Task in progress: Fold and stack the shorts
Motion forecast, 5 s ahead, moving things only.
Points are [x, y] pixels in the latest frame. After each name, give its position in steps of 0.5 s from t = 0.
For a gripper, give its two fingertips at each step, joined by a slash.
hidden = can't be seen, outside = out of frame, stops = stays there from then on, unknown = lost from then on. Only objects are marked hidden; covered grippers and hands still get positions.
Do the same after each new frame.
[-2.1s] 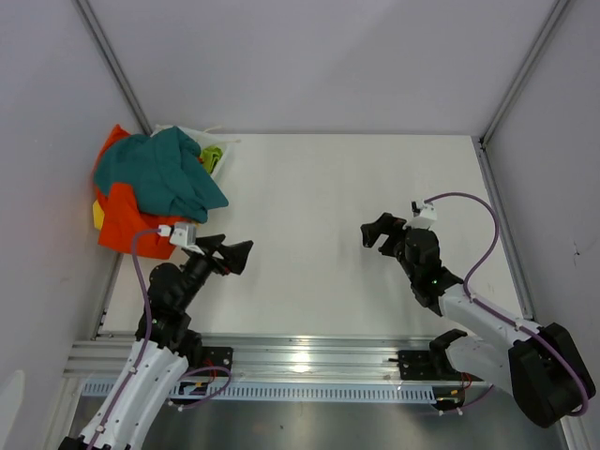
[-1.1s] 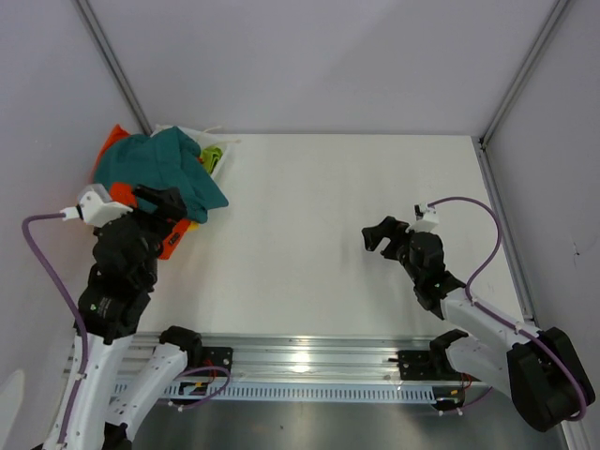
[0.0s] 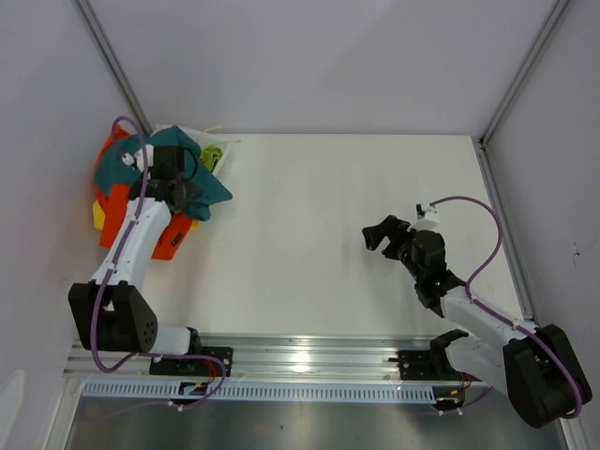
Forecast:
teal shorts: [164, 173] [202, 148] [252, 166] [286, 216] [282, 228] [265, 231] [264, 234] [268, 238] [319, 255] [342, 264] [345, 264]
orange shorts: [142, 200] [143, 201] [141, 200] [139, 197] [139, 200] [141, 205] [141, 206] stops
robot's left gripper: [185, 198]/[185, 198] [185, 91]/[185, 91] [272, 86]/[272, 86] [284, 183]/[284, 183] [256, 180]/[256, 180] [244, 187]/[244, 187] [244, 190]/[244, 190] [244, 191]/[244, 191] [225, 205]/[250, 191] [270, 200]/[297, 198] [304, 214]/[331, 217]
robot's right gripper: [365, 228]/[389, 235] [364, 229]/[388, 235] [368, 227]/[392, 233] [371, 231]/[394, 235] [334, 241]/[355, 236] [326, 240]/[345, 239] [313, 236]/[329, 236] [316, 238]/[316, 238] [352, 211]/[352, 211] [374, 219]/[374, 219] [404, 244]/[404, 244]

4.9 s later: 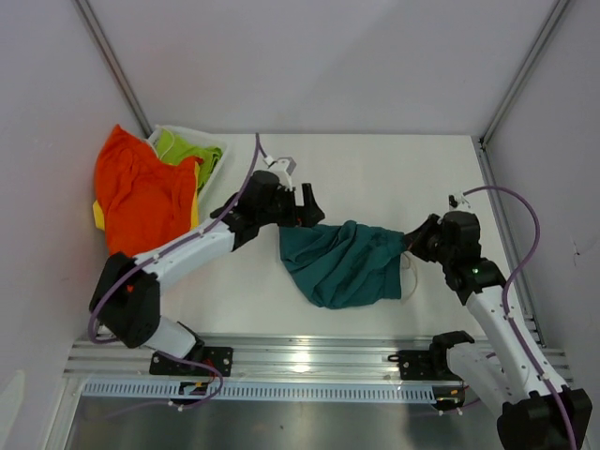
teal shorts: [345, 264] [345, 264] [345, 264] [345, 264] [321, 233] [306, 233] [301, 236] [299, 237] [299, 237] [299, 237] [300, 232]
robot's left gripper: [297, 214]/[324, 216] [343, 219]/[368, 232] [365, 231]/[386, 246] [367, 242]/[368, 243] [267, 172]/[267, 172] [225, 213]/[225, 213] [220, 212]/[220, 212] [219, 212]/[219, 212] [218, 214]/[218, 214] [218, 215]/[218, 215] [213, 202]/[213, 202]
robot's right gripper: [403, 238]/[403, 238] [409, 260]/[409, 260] [409, 262]/[409, 262] [410, 261]/[410, 261] [409, 233]/[409, 233] [400, 251]/[400, 251] [387, 270]/[391, 273] [371, 273]/[386, 285] [376, 268]/[386, 282] [378, 267]/[384, 277] [397, 232]/[397, 232]

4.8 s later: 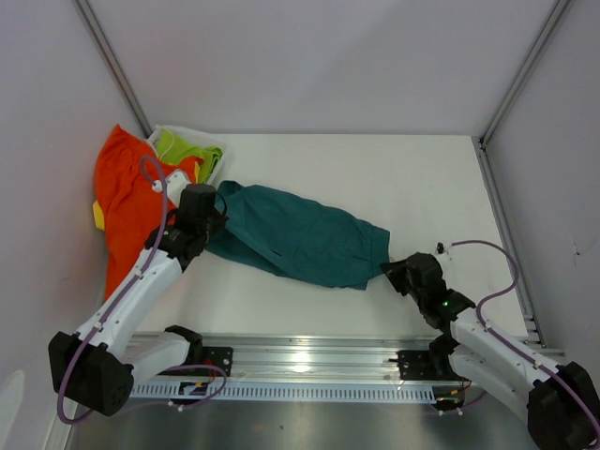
teal shorts: [298, 236] [305, 222] [287, 210] [290, 184] [293, 158] [302, 140] [301, 201] [302, 244] [305, 246] [304, 238] [306, 239]
robot's left gripper: [217, 215]/[217, 215] [198, 155]/[198, 155] [147, 144]/[147, 144] [130, 163]/[130, 163] [193, 116]/[193, 116] [190, 92]/[190, 92] [194, 188]/[194, 188] [197, 234]/[197, 234] [204, 234]/[204, 234] [210, 223]/[210, 223] [211, 200]/[211, 200]
robot's right gripper: [384, 265]/[384, 265] [412, 186]/[412, 186] [436, 175]/[436, 175] [443, 196]/[443, 196] [403, 147]/[403, 147] [424, 111]/[424, 111] [413, 212]/[413, 212] [407, 278]/[407, 278] [406, 299]/[406, 299] [409, 271]/[409, 271] [411, 239]/[411, 239]

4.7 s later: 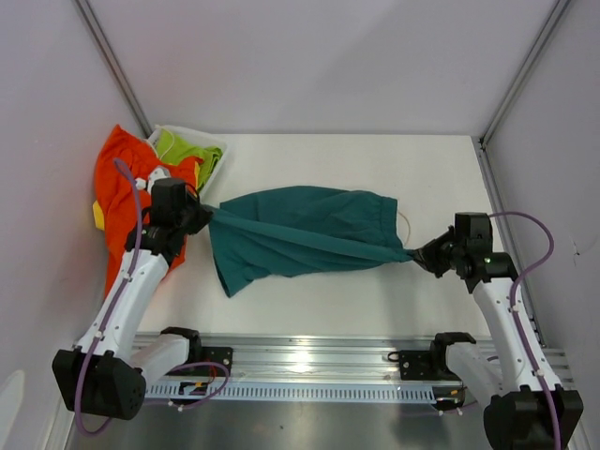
teal shorts: [303, 234] [309, 244] [314, 254] [316, 261] [314, 266] [314, 266] [314, 266] [316, 265] [320, 262] stops
robot's left gripper: [209, 211]/[209, 211] [212, 203]/[212, 203] [213, 238]/[215, 236] [186, 250]/[210, 241] [215, 226]/[240, 212] [230, 181]/[252, 163] [238, 189]/[256, 170] [240, 183]/[257, 163] [244, 180]/[258, 159] [247, 178]/[258, 161] [247, 189]/[257, 173]
robot's right gripper: [412, 255]/[412, 255] [412, 234]/[412, 234] [416, 268]/[418, 271] [413, 273]/[431, 294] [408, 229]/[425, 245] [401, 197]/[410, 213] [396, 197]/[400, 212] [398, 202]/[400, 218] [406, 206]/[406, 211] stops

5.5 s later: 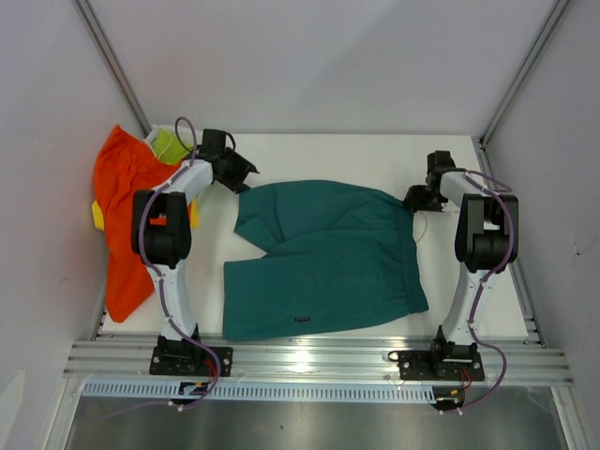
teal shorts: [322, 260] [322, 260] [326, 261] [335, 263] [335, 263] [335, 263] [335, 263] [336, 263] [337, 257] [337, 237] [333, 216]
robot's left gripper: [249, 188]/[257, 175] [251, 197]/[260, 184] [253, 197]/[261, 186] [254, 197]/[270, 184] [249, 194]/[267, 184] [249, 194]/[267, 187] [253, 197]/[267, 193] [259, 196]/[264, 195] [261, 184]/[261, 184] [256, 170]/[256, 170] [248, 139]/[248, 139]
robot's right gripper: [404, 208]/[404, 208] [404, 207]/[404, 207] [408, 210]/[408, 210] [417, 212]/[417, 212] [418, 212]/[418, 212] [418, 212]/[418, 212] [419, 212]/[419, 212] [419, 211]/[419, 211] [418, 206]/[418, 206] [414, 174]/[414, 174] [409, 153]/[409, 153]

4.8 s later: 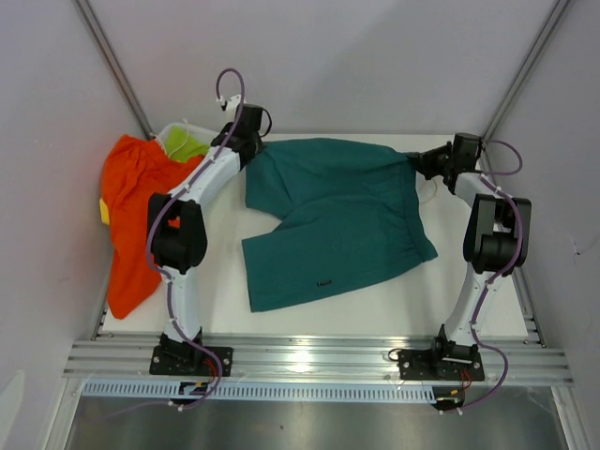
teal shorts: [336, 221] [329, 210] [331, 228] [331, 245] [329, 265] [330, 279] [332, 284] [333, 287] [331, 274] [329, 254] [330, 241]
robot's left gripper: [250, 147]/[250, 147] [239, 152]/[239, 152] [246, 184]/[246, 184] [251, 204]/[251, 204] [241, 227]/[241, 227] [238, 241]/[238, 241] [245, 244]/[245, 244] [252, 251]/[252, 251] [259, 257]/[259, 257] [271, 262]/[271, 262] [295, 262]/[295, 262]
robot's right gripper: [409, 158]/[409, 158] [410, 149]/[410, 149] [405, 167]/[405, 167] [405, 164]/[405, 164] [414, 214]/[414, 214] [423, 246]/[423, 246] [432, 263]/[432, 263] [435, 283]/[435, 283] [429, 282]/[429, 282] [413, 224]/[413, 224] [390, 192]/[390, 192]

